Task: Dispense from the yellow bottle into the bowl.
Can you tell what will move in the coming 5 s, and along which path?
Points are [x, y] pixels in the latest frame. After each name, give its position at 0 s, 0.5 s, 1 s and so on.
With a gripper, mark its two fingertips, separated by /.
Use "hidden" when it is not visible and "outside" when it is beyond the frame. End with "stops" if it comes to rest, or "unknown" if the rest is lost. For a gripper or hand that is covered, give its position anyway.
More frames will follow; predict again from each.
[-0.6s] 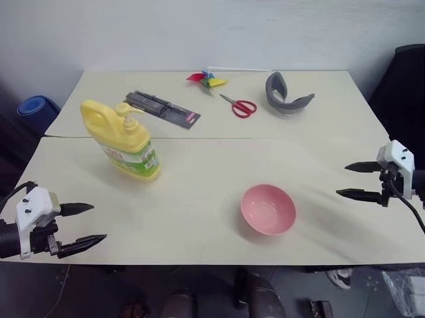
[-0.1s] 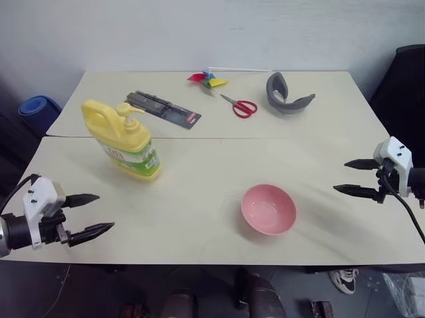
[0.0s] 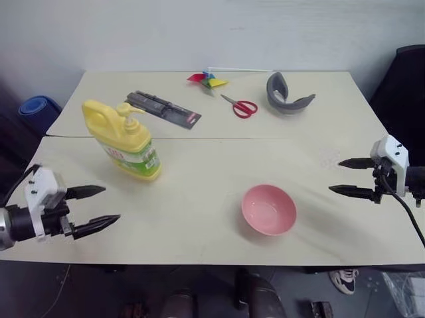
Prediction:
pink bowl: [268, 209] [267, 209] [267, 208] [270, 202] [266, 185] [227, 151] [174, 131] [143, 116] [136, 120] stops
yellow pump bottle: [122, 142] [120, 142] [120, 142] [120, 142] [115, 144] [109, 144] [101, 145] stops
left gripper: [106, 189]/[121, 216] [143, 200]/[143, 237] [172, 208]/[161, 252] [171, 200]/[162, 243] [167, 182]/[164, 224] [142, 145]/[142, 175] [110, 109]/[112, 120] [100, 97]/[102, 100] [103, 101]/[103, 104] [103, 99]/[104, 102] [104, 94]/[105, 98]
right gripper: [337, 164]/[328, 187] [302, 194]/[295, 219] [271, 220]/[268, 242] [265, 219]/[263, 230] [263, 202]/[259, 210] [228, 169]/[224, 178] [182, 146]/[179, 158] [156, 130]/[153, 145] [152, 133]/[149, 149] stops

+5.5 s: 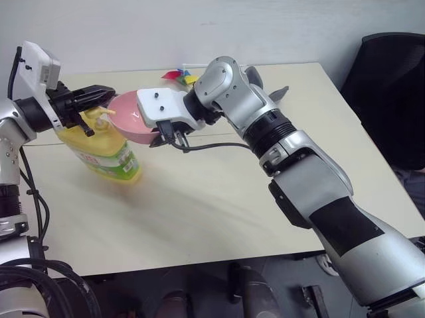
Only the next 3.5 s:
pink bowl: [135, 117] [137, 119] [134, 123] [130, 126] [152, 142] [192, 168] [220, 182] [230, 185]
yellow pump bottle: [99, 144] [98, 146] [98, 147] [97, 146] [98, 145] [101, 143] [104, 142] [110, 140]
left gripper: [114, 89]/[116, 93] [109, 93]/[110, 97] [110, 96]/[110, 99] [109, 95]/[110, 98] [105, 120]/[106, 134] [100, 162]/[100, 195] [96, 199]/[98, 245] [73, 197]/[80, 240]
right gripper: [151, 131]/[149, 147] [153, 133]/[151, 148] [150, 138]/[149, 154] [146, 141]/[146, 156] [166, 158]/[165, 171] [200, 185]/[198, 195] [229, 193]/[228, 205] [264, 166]/[269, 196]

